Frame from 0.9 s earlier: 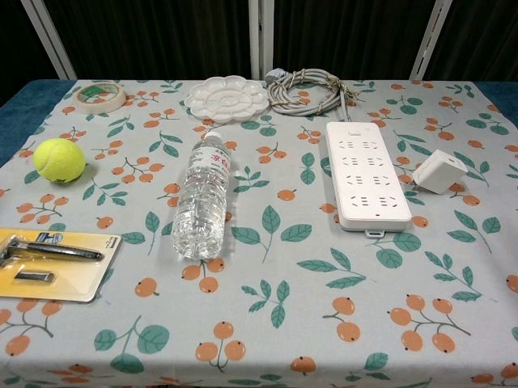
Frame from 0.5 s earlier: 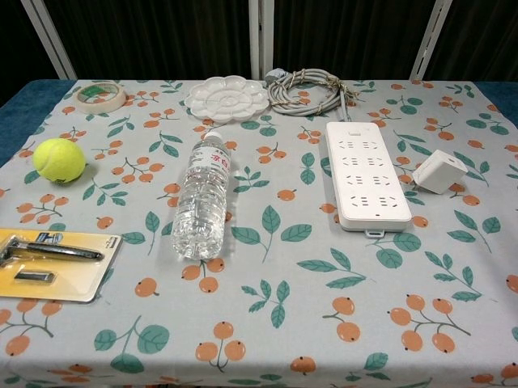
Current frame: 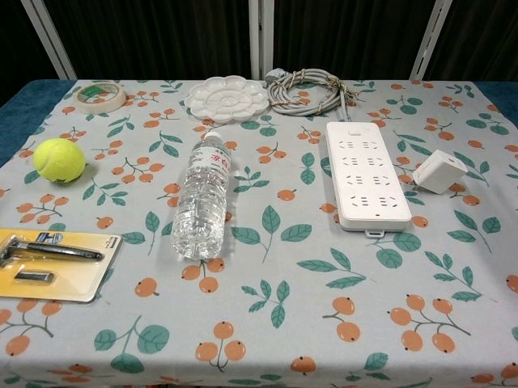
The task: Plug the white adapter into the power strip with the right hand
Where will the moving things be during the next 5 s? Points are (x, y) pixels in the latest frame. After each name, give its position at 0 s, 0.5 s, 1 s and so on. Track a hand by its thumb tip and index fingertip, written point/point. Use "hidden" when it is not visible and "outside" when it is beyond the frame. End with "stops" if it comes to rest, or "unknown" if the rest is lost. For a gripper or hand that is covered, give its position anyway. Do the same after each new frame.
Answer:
white adapter: (439, 171) (439, 171) (439, 171) (433, 151) (402, 143) (387, 139) (390, 141) (385, 145) (386, 147) (393, 151) (396, 153)
black robot hand: outside (478, 179)/(469, 155) (450, 180)/(443, 158) (440, 161)/(432, 140) (408, 150)/(404, 130) (392, 144)/(390, 124) (394, 147)/(393, 127) (389, 151)/(388, 130) (390, 155)/(390, 132) (398, 160)/(393, 134) (403, 146)/(396, 127)

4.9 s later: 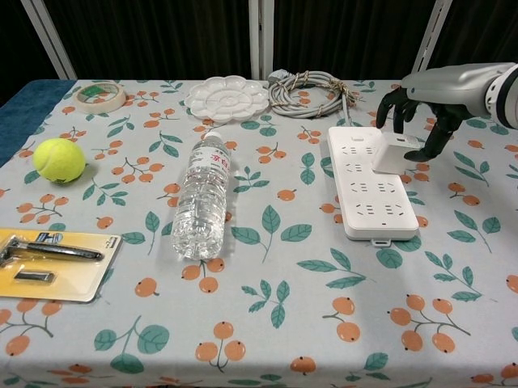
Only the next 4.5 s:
black robot hand: (406, 156)/(398, 133) (390, 104)/(387, 103) (370, 99)/(370, 106) (356, 108)/(356, 114) (344, 108)/(344, 115) (338, 112)/(338, 119) (338, 114)/(338, 122) (375, 84)/(374, 93) (456, 65)/(473, 78) outside

